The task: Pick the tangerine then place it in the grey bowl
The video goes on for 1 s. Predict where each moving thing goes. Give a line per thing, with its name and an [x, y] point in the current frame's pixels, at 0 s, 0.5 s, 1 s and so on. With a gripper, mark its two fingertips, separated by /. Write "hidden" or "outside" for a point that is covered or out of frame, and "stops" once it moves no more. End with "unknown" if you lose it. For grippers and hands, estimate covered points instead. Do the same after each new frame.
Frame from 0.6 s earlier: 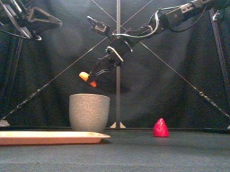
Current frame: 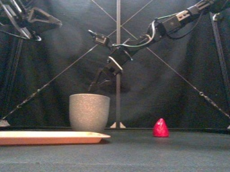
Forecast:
right gripper: [90, 92]/[89, 90] [93, 65]/[95, 68] [123, 40]/[123, 48]

